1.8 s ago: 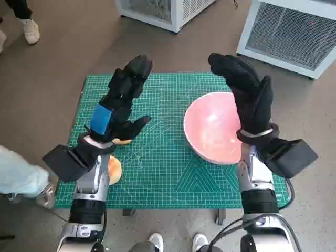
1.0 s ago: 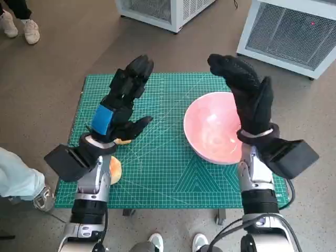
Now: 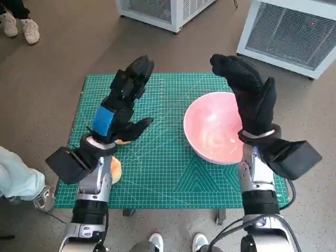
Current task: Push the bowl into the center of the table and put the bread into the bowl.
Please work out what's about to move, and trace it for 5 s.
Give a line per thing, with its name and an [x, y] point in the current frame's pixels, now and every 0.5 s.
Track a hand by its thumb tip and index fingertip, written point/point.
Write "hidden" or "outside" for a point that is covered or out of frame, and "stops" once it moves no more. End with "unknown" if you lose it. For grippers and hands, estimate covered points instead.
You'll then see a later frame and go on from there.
pink bowl: [223, 128] [223, 128] [223, 128] [223, 128] [223, 128] [215, 127] [200, 125] [190, 124] [187, 124] stops
left robot hand: [153, 119]/[146, 56] [154, 120]/[148, 57] [152, 120]/[145, 57] [151, 119]/[144, 58] [150, 119]/[141, 57] [147, 119]/[138, 57] [143, 122]/[133, 60] [139, 125]/[129, 64] [139, 125]/[127, 65] [141, 125]/[129, 64] [148, 119]/[138, 55]
right robot hand: [271, 78]/[213, 57] [285, 77]/[225, 55] [335, 80]/[300, 51] [329, 88]/[300, 73] [308, 92]/[283, 85] [284, 89]/[260, 85] [270, 80]/[245, 76] [259, 75]/[234, 71] [258, 72]/[232, 68] [268, 61]/[240, 55] [272, 68]/[228, 52]

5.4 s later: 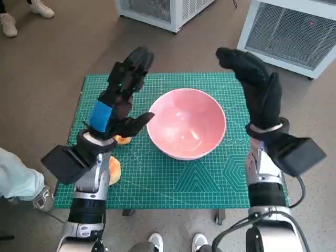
long ridged bread: [113, 132] [113, 132] [113, 132] [113, 132] [113, 132] [113, 132] [113, 132] [113, 130] [114, 128] [118, 118] [128, 94]
left robot hand: [154, 114]/[145, 48] [154, 118]/[152, 49] [130, 121]/[133, 56] [105, 124]/[110, 70] [109, 136]/[121, 92] [110, 137]/[125, 99] [111, 139]/[124, 108] [112, 140]/[123, 113] [113, 139]/[125, 112] [116, 130]/[128, 103] [123, 107]/[139, 78]

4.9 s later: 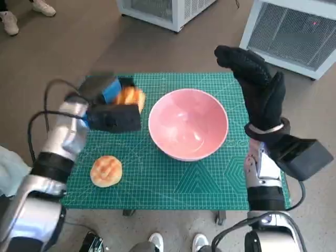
long ridged bread: [124, 99] [144, 73] [176, 91] [188, 111] [190, 112] [189, 118] [189, 124] stops
left robot hand: [120, 112]/[134, 84] [138, 87]/[159, 55] [166, 103]/[192, 74] [177, 120]/[205, 97] [177, 121]/[206, 99] [170, 123]/[200, 91] [163, 124]/[194, 84] [143, 130]/[173, 82] [118, 144]/[145, 94] [106, 162]/[132, 112] [100, 178]/[127, 130]
right robot hand: [280, 72]/[217, 48] [279, 71]/[216, 47] [281, 71]/[219, 48] [286, 72]/[223, 49] [289, 74]/[227, 49] [287, 74]/[225, 50] [284, 74]/[223, 50] [280, 74]/[219, 51] [275, 70]/[214, 48] [272, 68]/[211, 47] [270, 68]/[209, 47]

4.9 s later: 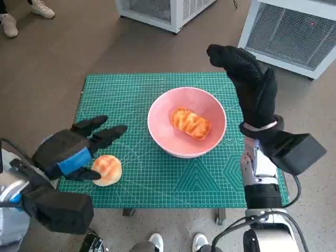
round bread bun: [106, 171] [106, 171] [106, 171] [107, 167] [109, 162] [108, 162] [107, 138] [131, 120] [160, 104] [185, 95] [188, 109]
left robot hand: [101, 177]/[127, 128] [99, 181]/[128, 139] [97, 185]/[128, 150] [103, 183]/[127, 149] [110, 178]/[127, 151] [111, 178]/[126, 155] [107, 154]/[125, 129] [130, 135]/[149, 110] [160, 120]/[180, 95] [184, 111]/[205, 87] [186, 123]/[207, 104]
right robot hand: [270, 68]/[209, 47] [270, 68]/[209, 47] [270, 68]/[209, 47] [268, 69]/[208, 47] [269, 69]/[208, 48] [270, 69]/[208, 47] [270, 68]/[209, 46] [272, 68]/[211, 47] [273, 69]/[213, 48] [275, 70]/[215, 49] [279, 72]/[219, 50]

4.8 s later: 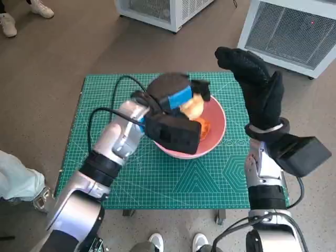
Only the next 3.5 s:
round bread bun: [190, 106] [186, 115] [192, 115] [189, 132] [187, 140] stops
left robot hand: [188, 120]/[208, 98] [183, 127]/[204, 112] [184, 129]/[214, 99] [182, 122]/[203, 79] [175, 113]/[184, 58] [162, 103]/[156, 41] [152, 100]/[143, 37] [149, 103]/[138, 37]
right robot hand: [278, 71]/[218, 49] [281, 72]/[220, 50] [280, 72]/[219, 50] [280, 72]/[219, 50] [279, 71]/[219, 50] [279, 68]/[219, 47] [279, 63]/[219, 41] [277, 61]/[218, 41]

